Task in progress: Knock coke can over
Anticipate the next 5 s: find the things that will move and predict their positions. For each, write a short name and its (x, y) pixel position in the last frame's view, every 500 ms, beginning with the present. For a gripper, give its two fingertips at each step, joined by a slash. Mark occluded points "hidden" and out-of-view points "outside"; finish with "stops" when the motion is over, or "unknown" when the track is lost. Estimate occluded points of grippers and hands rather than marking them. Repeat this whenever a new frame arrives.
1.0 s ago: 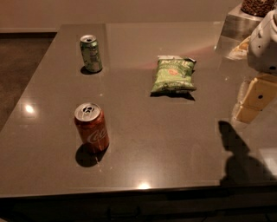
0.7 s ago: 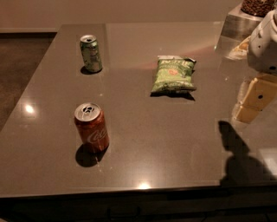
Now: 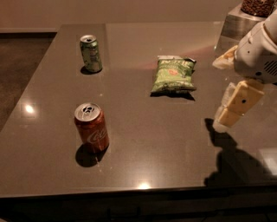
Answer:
red coke can: (92, 128) (92, 128) (92, 128) (92, 128) (92, 128) (92, 128) (95, 123) (102, 114) (111, 104) (123, 103) (140, 97)
robot gripper: (214, 65)/(219, 129) (194, 73)/(197, 136) (159, 83)/(163, 149) (127, 93)/(131, 160) (101, 97)/(101, 164) (90, 100)/(89, 156) (92, 98)/(87, 140) (99, 94)/(93, 123) (107, 88)/(103, 114) (118, 89)/(116, 113) (132, 85)/(132, 107)

